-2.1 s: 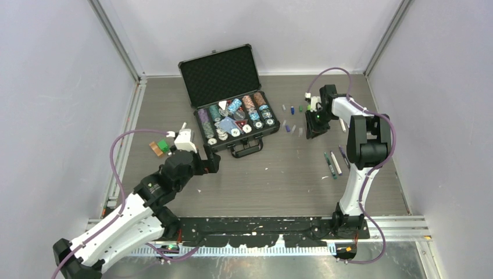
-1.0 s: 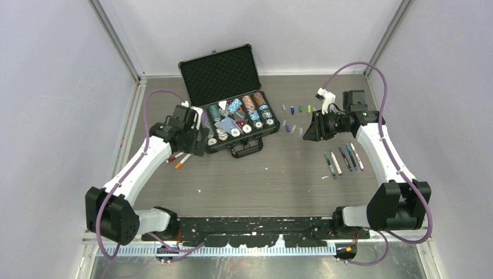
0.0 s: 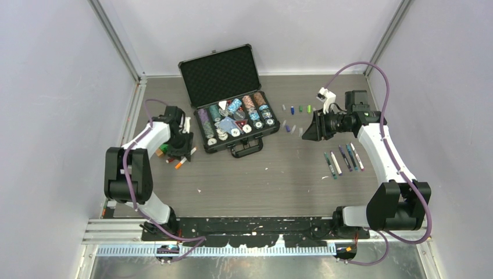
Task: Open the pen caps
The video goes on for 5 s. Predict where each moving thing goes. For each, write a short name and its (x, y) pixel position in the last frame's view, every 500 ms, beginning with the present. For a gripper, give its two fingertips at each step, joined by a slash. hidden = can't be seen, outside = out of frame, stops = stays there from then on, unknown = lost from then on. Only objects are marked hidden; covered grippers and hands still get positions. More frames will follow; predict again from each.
white marker with orange tip: (186, 157) (186, 157) (187, 156) (196, 156) (225, 167) (253, 178) (271, 187) (276, 190) (280, 194) (274, 179) (268, 163)
orange pen cap: (178, 166) (179, 166) (182, 167) (193, 168) (219, 180) (246, 191) (263, 199) (267, 201) (271, 203) (263, 180) (256, 158)
robot's left gripper: (181, 159)/(190, 159) (181, 158)/(188, 159) (183, 159)/(186, 160) (189, 152)/(189, 152) (221, 166)/(221, 165) (258, 184)/(258, 184) (269, 192)/(269, 192) (274, 190)/(275, 190) (270, 184)/(275, 185) (247, 158)/(260, 163) (251, 151)/(260, 152)
robot's right gripper: (303, 137)/(307, 135) (303, 137)/(307, 135) (303, 137)/(306, 136) (300, 141)/(303, 139) (293, 179)/(288, 162) (290, 186)/(279, 169) (281, 185)/(271, 175) (279, 185)/(274, 181) (281, 189)/(279, 187) (281, 184)/(280, 181) (269, 169)/(269, 167)

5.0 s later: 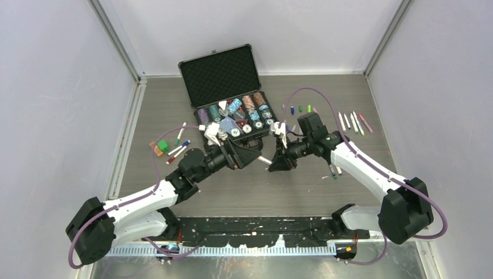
white marker with orange tip: (267, 162) (266, 160) (265, 160) (263, 162) (263, 165) (284, 162) (313, 170) (292, 171) (286, 181) (285, 184) (285, 185)
orange pen cap: (256, 156) hidden (253, 152) (248, 154) (215, 135) (217, 151) (220, 153) (225, 158) (234, 162) (237, 163) (243, 163)
robot's left gripper: (252, 151)/(260, 151) (253, 149)/(258, 149) (255, 148)/(257, 148) (247, 149)/(247, 149) (212, 132)/(213, 132) (215, 148)/(216, 148) (218, 152)/(219, 152) (223, 156)/(224, 156) (232, 160)/(233, 160) (235, 159)/(236, 159) (239, 163)/(240, 163)
robot's right gripper: (269, 169)/(269, 166) (266, 168)/(267, 166) (266, 168)/(266, 166) (262, 168)/(262, 165) (267, 173)/(267, 171) (290, 168)/(291, 166) (316, 177)/(318, 175) (297, 178)/(298, 175) (291, 186)/(292, 184) stops

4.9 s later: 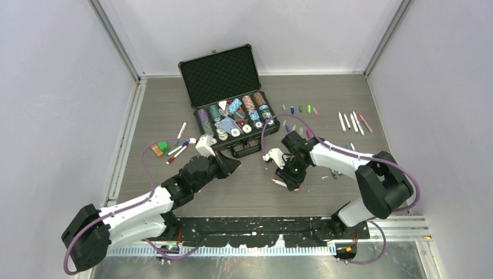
orange pen cap: (240, 165) (259, 157) (269, 155) (274, 149) (275, 145) stops
robot's left gripper: (238, 162)/(238, 161) (257, 153)/(259, 153) (269, 152)/(270, 152) (274, 148)/(276, 148) (272, 143)/(279, 144) (263, 143)/(270, 144) (219, 146)/(238, 147) (186, 143)/(205, 143) (178, 142)/(195, 150) (173, 150)/(181, 152) (178, 152)/(182, 153)
robot's right gripper: (290, 189)/(292, 184) (302, 175)/(306, 169) (313, 172)/(317, 166) (313, 172)/(318, 167) (313, 173)/(318, 167) (313, 173)/(317, 168) (313, 173)/(317, 168) (313, 175)/(317, 170) stops

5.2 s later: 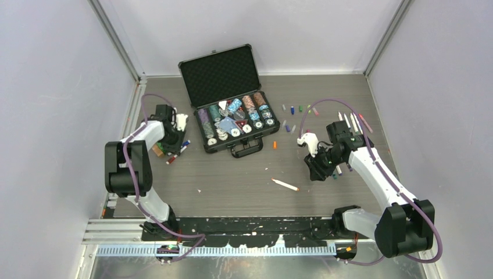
white marker with red tip: (178, 154) (179, 153) (182, 152) (206, 153) (248, 170) (275, 180) (285, 186) (288, 190) (286, 188) (276, 174) (274, 169)
red pen cap: (170, 160) (172, 161) (177, 161) (203, 164) (245, 183) (270, 190) (277, 193) (277, 196) (275, 193) (266, 171) (263, 164)
robot's left gripper: (176, 153)/(180, 154) (176, 155)/(179, 155) (180, 155)/(181, 155) (198, 139)/(198, 139) (249, 172)/(249, 172) (278, 179)/(279, 179) (285, 190)/(286, 190) (285, 191)/(286, 191) (268, 172)/(277, 173) (253, 165)/(263, 165) (261, 159)/(266, 159)
robot's right gripper: (311, 179)/(315, 173) (312, 179)/(315, 173) (312, 179)/(315, 173) (307, 180)/(309, 173) (299, 188)/(291, 171) (293, 189)/(283, 173) (292, 190)/(285, 180) (289, 187)/(288, 186) (290, 188)/(290, 187) (280, 176)/(280, 174) (276, 171)/(276, 170)

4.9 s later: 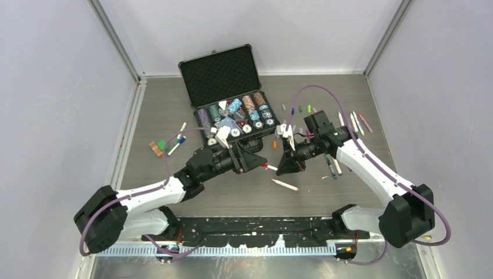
white marker with red tip: (274, 169) (273, 167) (275, 169) (278, 175) (284, 177) (289, 178) stops
red pen cap: (263, 164) (262, 162) (251, 158) (229, 150) (229, 155) (230, 161) (234, 164) hidden hidden hidden hidden
robot's left gripper: (260, 159)/(266, 159) (262, 159)/(264, 159) (258, 161)/(258, 160) (229, 148)/(229, 148) (226, 155)/(227, 155) (227, 159)/(228, 159) (230, 162)/(232, 161) (241, 164)/(242, 163) (269, 153)/(270, 153) (280, 151)/(282, 151) (286, 147)/(287, 147)
robot's right gripper: (277, 172)/(277, 171) (275, 170)/(275, 169) (274, 170)/(274, 168) (281, 176)/(281, 175) (289, 179)/(289, 177) (292, 178)/(293, 177) (293, 181)/(294, 176) (295, 168)/(296, 164) (299, 162)/(301, 158) stops

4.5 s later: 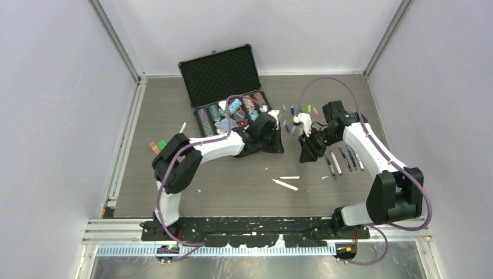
white marker with green cap: (181, 133) (181, 133) (181, 133) (181, 133) (181, 133) (181, 133) (181, 133) (181, 133) (179, 134) (188, 138) (209, 145)
robot's left gripper: (281, 150)/(283, 150) (286, 147)/(287, 147) (283, 146)/(286, 146) (281, 145)/(286, 146) (276, 144)/(281, 145) (244, 129)/(258, 136) (182, 127)/(196, 126) (180, 126)/(186, 126) (180, 132)/(184, 132) (176, 133)/(180, 133) (175, 124)/(175, 124)

